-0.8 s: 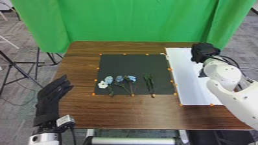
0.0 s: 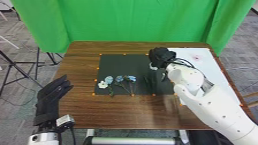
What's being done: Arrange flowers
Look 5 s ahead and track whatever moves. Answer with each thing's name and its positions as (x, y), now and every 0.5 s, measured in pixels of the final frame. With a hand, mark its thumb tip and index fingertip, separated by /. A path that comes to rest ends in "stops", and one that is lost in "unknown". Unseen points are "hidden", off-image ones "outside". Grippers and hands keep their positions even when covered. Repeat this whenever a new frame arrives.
white flower head: (155, 65) (149, 70) stops
right hand: (156, 68)/(152, 64) (150, 73)/(145, 69) (151, 74)/(145, 70) (151, 73)/(143, 70) (157, 68)/(148, 66) (172, 56)/(165, 55) (192, 57)/(182, 55) (196, 59)/(187, 59) (199, 61)/(191, 62) (200, 63)/(194, 64) (201, 65)/(196, 66)

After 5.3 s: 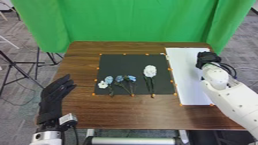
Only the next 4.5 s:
left hand: (76, 85)/(69, 75) (76, 85)/(69, 75) (76, 86)/(69, 75) (75, 86)/(69, 75) (75, 86)/(69, 75) (74, 87)/(68, 76) (65, 87)/(57, 76) (53, 82)/(43, 70) (50, 75)/(38, 63) (50, 72)/(38, 60)
right hand: (202, 66)/(198, 66) (189, 68)/(185, 66) (171, 81)/(167, 77) (163, 85)/(159, 81) (161, 85)/(158, 82) (162, 84)/(155, 80) (182, 72)/(175, 63) (186, 67)/(185, 55) (191, 63)/(192, 49) (193, 62)/(196, 48)

